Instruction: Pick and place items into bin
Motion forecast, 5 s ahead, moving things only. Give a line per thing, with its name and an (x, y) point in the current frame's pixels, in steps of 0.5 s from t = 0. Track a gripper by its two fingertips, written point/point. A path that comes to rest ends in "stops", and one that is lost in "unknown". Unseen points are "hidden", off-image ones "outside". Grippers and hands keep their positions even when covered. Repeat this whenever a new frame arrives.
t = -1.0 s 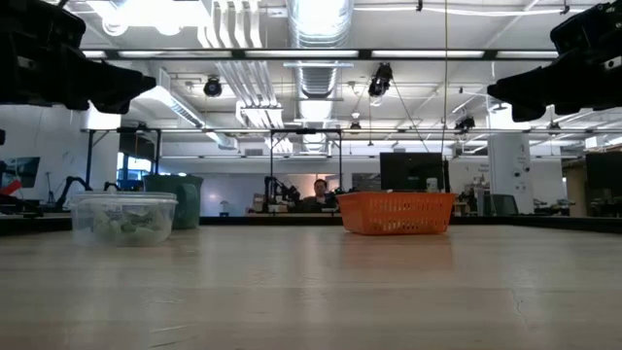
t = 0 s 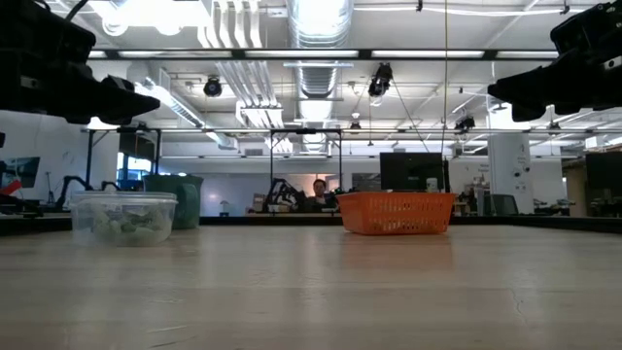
robot's left gripper: (153, 119)/(141, 118) (158, 121)/(149, 121) (142, 74)/(128, 67) (135, 87)/(117, 80) (136, 99)/(118, 92) (137, 102)/(119, 96) stops

